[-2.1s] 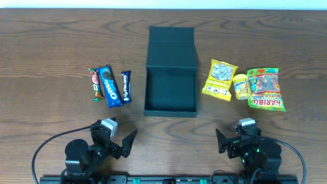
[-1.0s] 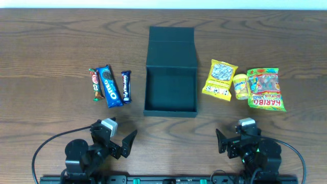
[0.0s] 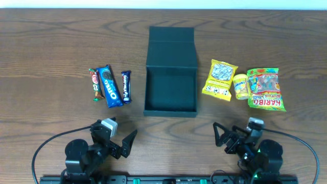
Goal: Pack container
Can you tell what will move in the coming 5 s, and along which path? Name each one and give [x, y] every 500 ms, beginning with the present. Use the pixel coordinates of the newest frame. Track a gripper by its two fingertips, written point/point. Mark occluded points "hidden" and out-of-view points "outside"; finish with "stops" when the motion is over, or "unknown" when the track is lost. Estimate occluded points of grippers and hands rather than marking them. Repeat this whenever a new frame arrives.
green Haribo candy bag: [266, 89] [266, 89] [266, 89] [266, 89] [267, 88] [269, 82] [243, 58] [184, 68] [168, 90] [164, 94] [164, 94]
right gripper: [215, 123]/[235, 126] [222, 103]/[241, 106] [237, 97]/[251, 94] [252, 90]/[260, 83] [262, 86]/[267, 76] [266, 80]/[270, 71] [241, 62]/[245, 53] [182, 70]/[186, 62] [162, 83]/[168, 78] [157, 86]/[168, 84] [158, 89]/[170, 87]

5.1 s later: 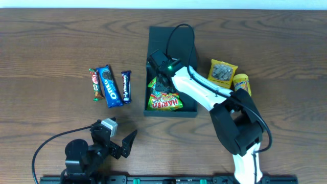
left gripper: [114, 118]/[136, 130] [114, 118]/[136, 130] [114, 118]/[136, 130] [114, 118]/[136, 130] [114, 118]/[136, 130] [114, 118]/[136, 130] [114, 118]/[136, 130] [119, 118]/[139, 130] [109, 107]/[133, 112] [102, 82]/[125, 83] [101, 80]/[122, 80]
right gripper: [158, 89]/[170, 88] [167, 91]/[180, 90] [175, 93]/[190, 92] [183, 94]/[199, 95] [187, 95]/[205, 96] [192, 95]/[210, 97] [192, 97]/[218, 99] [200, 95]/[230, 97] [202, 98]/[232, 99] stops

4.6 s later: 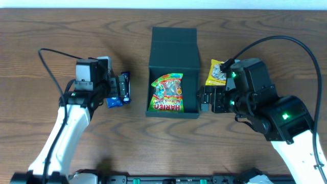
blue Oreo pack: [109, 86] [110, 86] [110, 86] [111, 87] [131, 78] [171, 85] [189, 94] stops
left gripper: [101, 77]/[124, 77] [102, 81]/[122, 81] [102, 85]/[120, 85] [103, 88]/[118, 88] [123, 79]/[137, 81] [163, 84]/[176, 88] [182, 92]/[196, 96] [181, 92]/[199, 95] [164, 86]/[186, 89] [126, 87]/[152, 89] [106, 103]/[136, 104]
right gripper: [202, 100]/[232, 101] [203, 100]/[233, 101] [203, 101]/[233, 102] [205, 102]/[235, 103] [221, 107]/[254, 107] [228, 112]/[263, 113] [228, 116]/[263, 116] [228, 117]/[264, 117] [228, 112]/[261, 113] [220, 92]/[248, 95] [208, 76]/[233, 81]

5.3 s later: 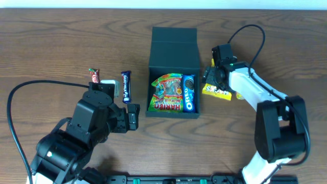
yellow candy bag: [220, 80] [222, 74] [211, 65] [175, 74] [162, 92] [162, 93] stops
left gripper: [106, 104]/[135, 104] [106, 104]/[135, 104] [106, 104]/[137, 105] [107, 107]/[141, 108] [106, 111]/[139, 114] [106, 112]/[139, 115] [105, 113]/[138, 116] [100, 113]/[134, 116] [95, 114]/[129, 116] [93, 114]/[126, 116] [92, 114]/[126, 116]
right gripper: [206, 77]/[230, 82] [213, 75]/[228, 78] [203, 67]/[217, 70] [169, 78]/[182, 78] [154, 92]/[167, 92] [158, 94]/[170, 94] [161, 95]/[173, 95] [165, 93]/[180, 93] [174, 89]/[193, 89] [221, 76]/[245, 78] [227, 79]/[256, 83]

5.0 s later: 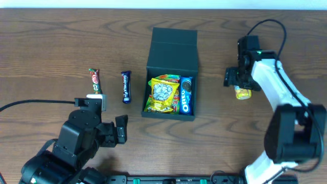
yellow Mentos bottle: [242, 86] [236, 83] [230, 73] [196, 81] [178, 98] stops
dark blue Dairy Milk bar: [126, 87] [126, 87] [126, 87] [126, 87] [126, 87] [126, 87] [126, 87] [126, 87] [126, 87] [125, 87] [134, 83]
left gripper: [92, 114]/[126, 116] [92, 114]/[126, 116] [92, 114]/[126, 116] [92, 115]/[126, 116] [92, 117]/[125, 118] [94, 113]/[125, 114] [105, 98]/[132, 99] [114, 90]/[134, 91] [117, 90]/[130, 91] [119, 90]/[128, 91] [129, 86]/[138, 89]
right gripper: [227, 79]/[256, 83] [228, 82]/[246, 85] [223, 74]/[239, 77] [188, 81]/[208, 82] [171, 89]/[201, 90] [181, 88]/[210, 90] [195, 90]/[223, 91] [200, 93]/[229, 93] [201, 93]/[229, 93] [204, 91]/[233, 92] [223, 89]/[251, 93]

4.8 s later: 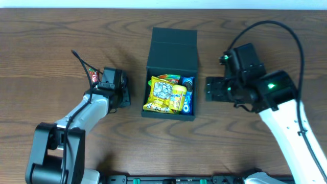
dark blue Dairy Milk bar: [123, 87] [151, 77] [189, 93] [189, 94] stops
red and green KitKat bar: [96, 84] [96, 84] [96, 84] hidden hidden hidden [96, 84] [96, 84] [95, 85] [130, 61] [159, 69]
left gripper: [119, 90]/[127, 91] [145, 81]/[154, 84] [183, 97]/[193, 99] [137, 87]/[154, 91] [99, 79]/[121, 85] [95, 83]/[114, 84] [91, 86]/[107, 83] [92, 86]/[104, 84] [91, 87]/[100, 85] [125, 60]/[130, 69] [153, 66]/[154, 75]
right gripper: [208, 90]/[238, 91] [245, 87]/[272, 97] [256, 90]/[282, 102] [255, 90]/[281, 102] [254, 90]/[281, 102] [254, 90]/[281, 101] [254, 90]/[281, 101] [254, 89]/[281, 101] [254, 87]/[281, 99] stops

